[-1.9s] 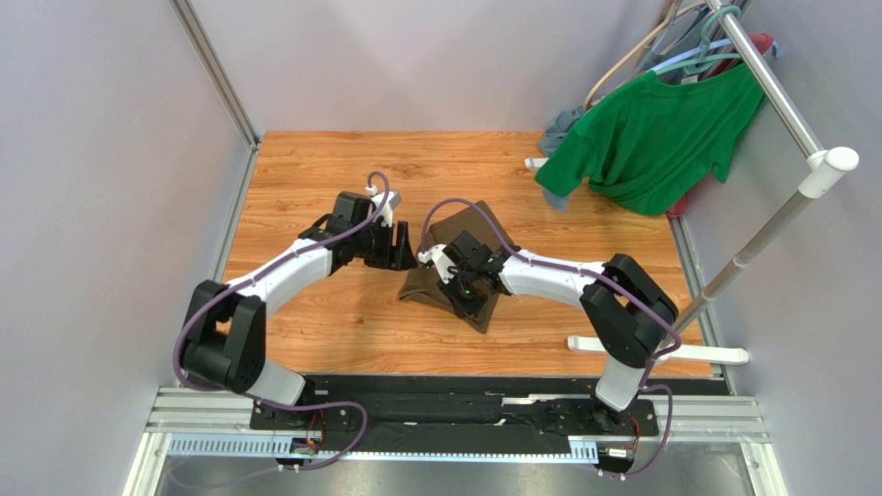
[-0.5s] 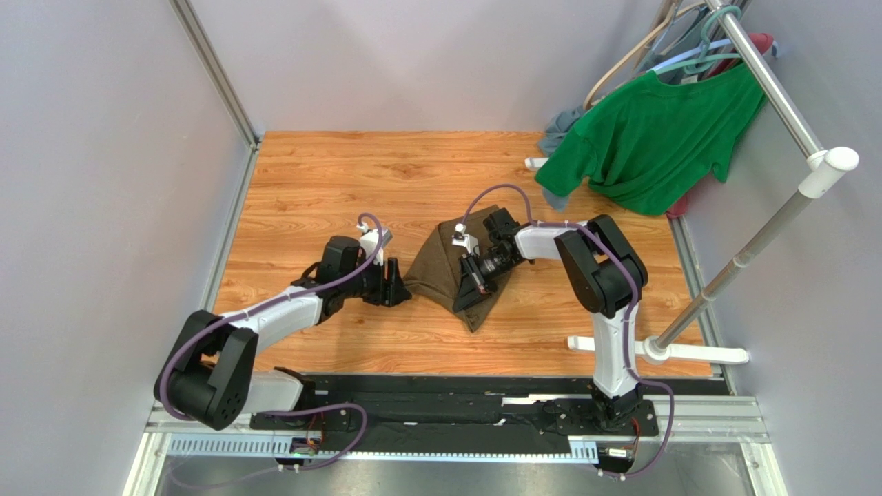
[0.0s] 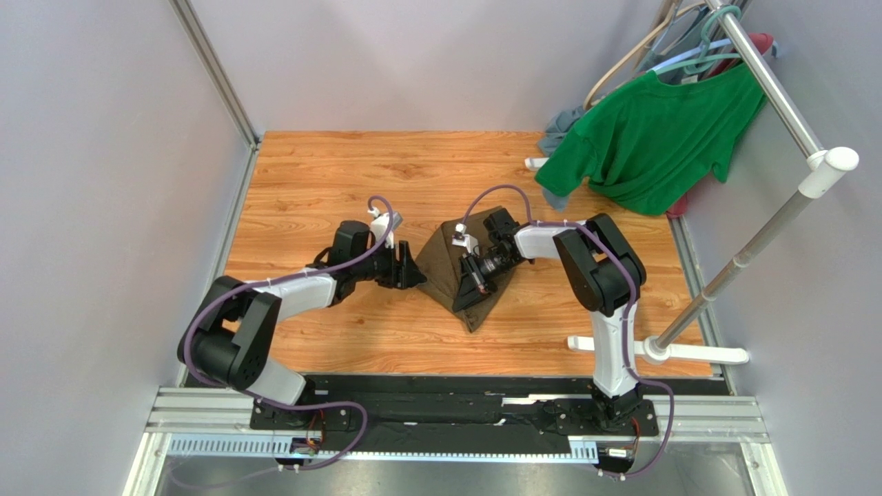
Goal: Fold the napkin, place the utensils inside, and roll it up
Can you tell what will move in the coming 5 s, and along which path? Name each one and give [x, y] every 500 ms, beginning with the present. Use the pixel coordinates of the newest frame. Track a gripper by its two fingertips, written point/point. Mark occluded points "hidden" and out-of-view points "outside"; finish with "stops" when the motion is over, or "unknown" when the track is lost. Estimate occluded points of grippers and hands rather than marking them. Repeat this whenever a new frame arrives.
robot's right gripper: [454, 309]/[454, 309] [454, 309]/[454, 309] [454, 309]/[454, 309] [454, 309]/[454, 309] [454, 309]/[454, 309] [454, 308]/[454, 308] [455, 285]/[465, 281] [457, 321]/[469, 309] [467, 315]/[469, 313] [456, 326]/[456, 326] [447, 330]/[447, 330]

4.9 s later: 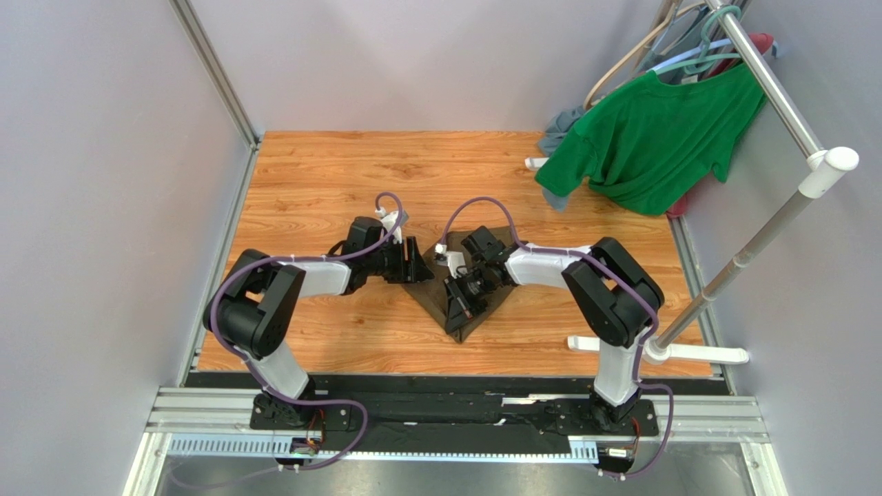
robot's right gripper: [447, 331]/[447, 331] [443, 320]/[452, 314] [425, 354]/[436, 344] [443, 350]/[455, 340] [450, 345]/[461, 335] [453, 341]/[464, 331] [458, 338]/[469, 330] [437, 330]/[448, 318] [428, 314]/[437, 301] [433, 313]/[442, 300] [434, 307]/[445, 292]

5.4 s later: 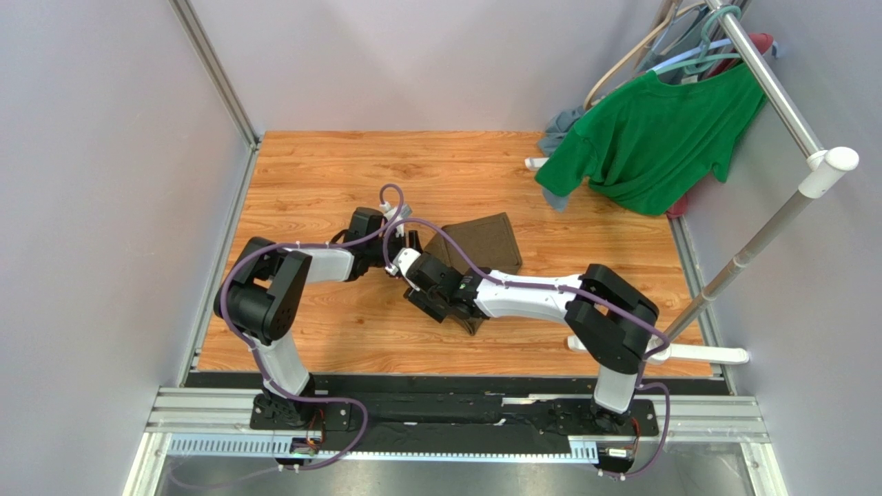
robot's left gripper: [423, 274]/[436, 273] [423, 274]/[436, 273] [399, 265]/[417, 262] [385, 279]/[403, 274] [399, 280]/[412, 275] [407, 280]/[407, 280] [405, 280]/[405, 280] [404, 282]/[404, 282] [404, 282]/[404, 282] [398, 281]/[413, 275] [386, 271]/[405, 267]
robot's right gripper: [435, 305]/[447, 288] [441, 304]/[447, 297] [438, 307]/[441, 304] [434, 309]/[436, 307] [432, 309]/[435, 307] [429, 310]/[437, 305] [427, 303]/[440, 291] [421, 315]/[433, 298] [423, 317]/[432, 303] stops

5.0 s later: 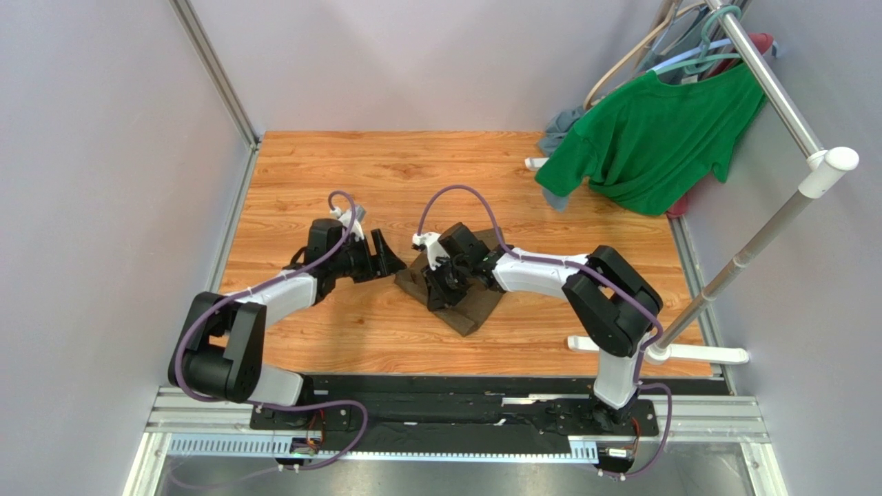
brown cloth napkin: [458, 278] [462, 280] [465, 278] [467, 278] [467, 278] [467, 278] [468, 274] stops
robot's left gripper: [385, 270]/[405, 266] [405, 257]/[422, 261] [419, 267]/[432, 270] [417, 274]/[429, 278] [400, 269]/[417, 274] [409, 276]/[418, 278] [421, 273]/[422, 273] [423, 272]/[424, 272] [424, 272]/[425, 273] [424, 272]/[425, 272] [408, 264]/[426, 264]
robot's right gripper: [430, 308]/[432, 306] [435, 307]/[436, 307] [440, 305]/[441, 305] [443, 304]/[445, 304] [444, 303]/[445, 303] [444, 303]/[445, 303] [444, 302]/[448, 302] [455, 282]/[474, 276] [466, 298]/[485, 284] [480, 306]/[487, 301] [463, 318]/[465, 317]

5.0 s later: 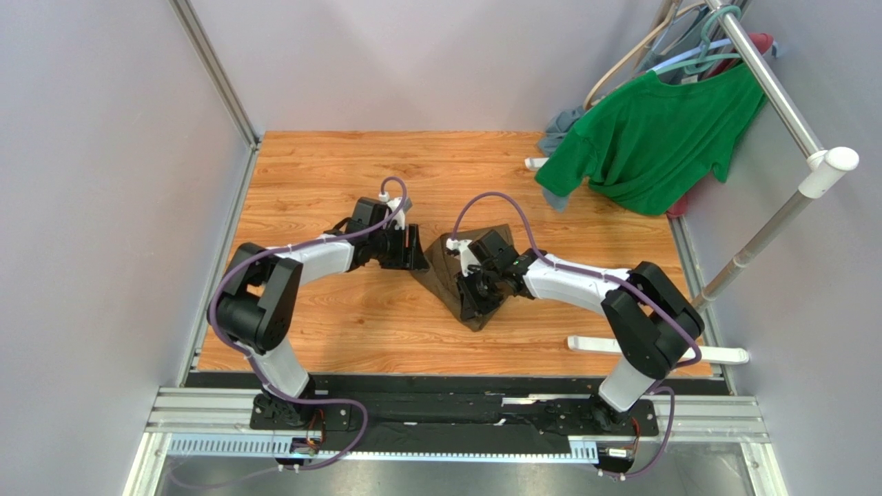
robot's left gripper: [411, 265]/[427, 265] [401, 266]/[420, 266] [414, 257]/[432, 256] [429, 258]/[432, 258] [431, 260]/[431, 260] [430, 263]/[430, 263] [430, 263]/[430, 263] [416, 264]/[431, 262] [401, 269]/[421, 266] [405, 270]/[419, 268] [415, 272]/[415, 272]
robot's right gripper: [463, 318]/[466, 316] [458, 319]/[460, 319] [460, 318]/[461, 318] [460, 318]/[461, 318] [463, 292]/[480, 287] [435, 304]/[450, 289] [443, 303]/[453, 293] [448, 297]/[450, 296] [437, 306]/[439, 305] stops

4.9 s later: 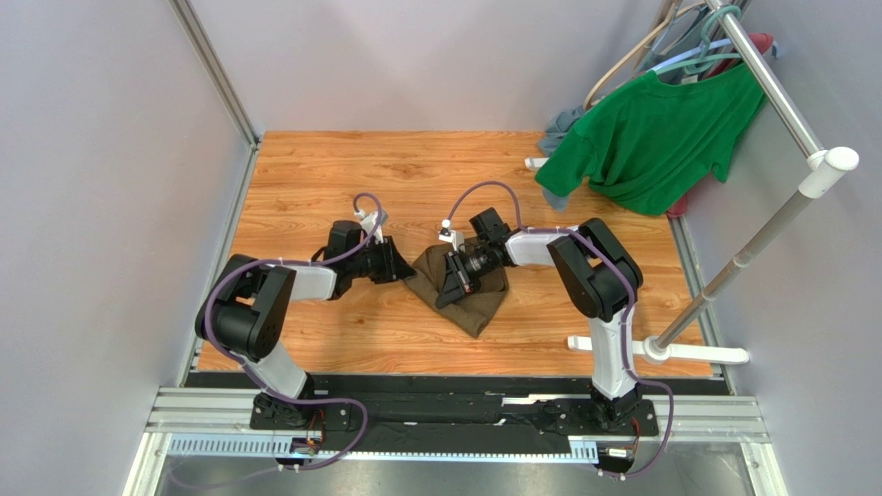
robot's left gripper: [412, 273]/[416, 272] [416, 268]/[416, 268] [418, 270]/[418, 270] [418, 270]/[418, 270] [419, 269]/[419, 269] [391, 265]/[410, 260] [398, 270]/[413, 269] [405, 275]/[416, 274] [411, 272]/[411, 272] stops
robot's right gripper: [438, 305]/[439, 305] [439, 291]/[451, 288] [427, 297]/[442, 282] [433, 307]/[445, 292] [439, 303]/[444, 296] [439, 303]/[442, 300] [435, 309]/[437, 307] [433, 307]/[435, 306] [434, 300]/[443, 295] [426, 307]/[438, 292] [430, 314]/[439, 301]

